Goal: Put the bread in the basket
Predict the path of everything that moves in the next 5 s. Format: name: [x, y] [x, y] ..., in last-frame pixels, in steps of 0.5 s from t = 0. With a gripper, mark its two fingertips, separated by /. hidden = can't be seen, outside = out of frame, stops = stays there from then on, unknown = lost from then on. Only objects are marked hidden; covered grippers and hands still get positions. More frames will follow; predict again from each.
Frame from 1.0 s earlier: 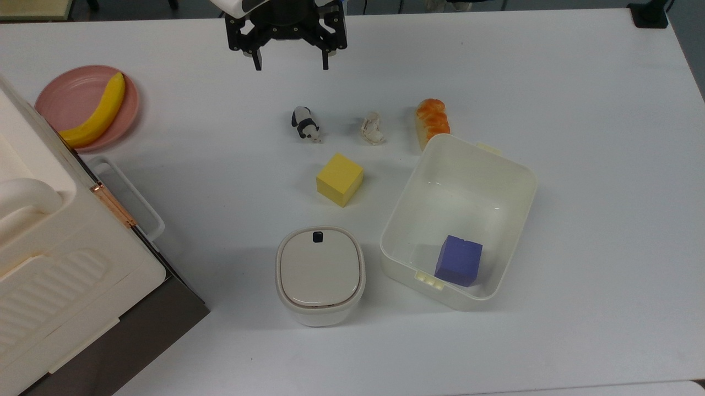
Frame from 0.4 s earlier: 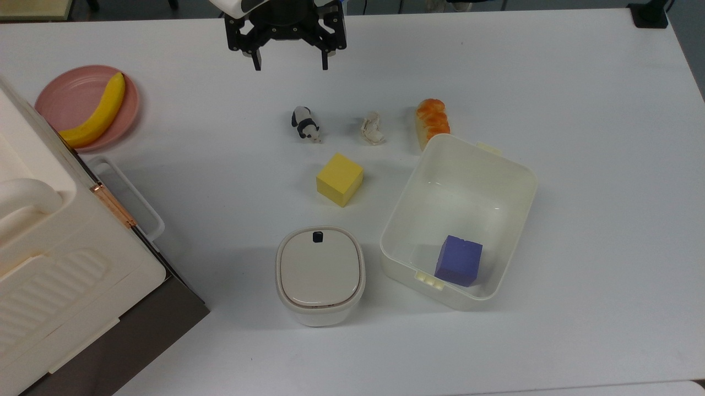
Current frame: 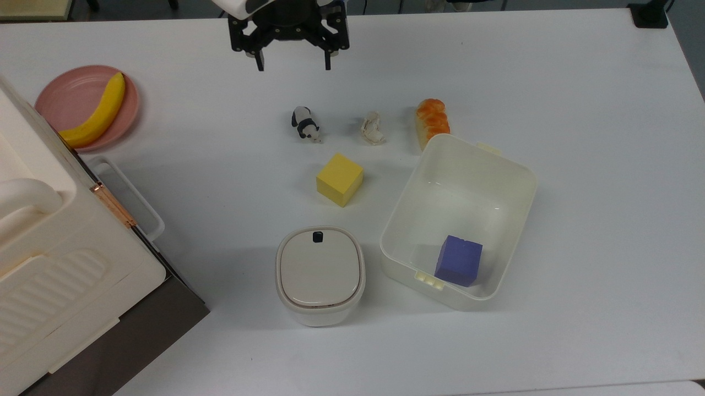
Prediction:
golden bread loaf: [433, 124] [433, 124] [433, 124] [433, 124] [436, 121] [457, 101] [470, 100] [446, 181] [428, 218] [426, 227] [426, 227]
gripper: [265, 67]/[325, 66] [333, 71]/[389, 65] [409, 73]/[457, 60] [416, 115]/[458, 103] [420, 123]/[444, 116] [441, 89]/[454, 84] [452, 101]/[474, 95] [435, 181]/[464, 180] [422, 192]/[476, 194] [414, 172]/[472, 175] [340, 88]/[401, 91]

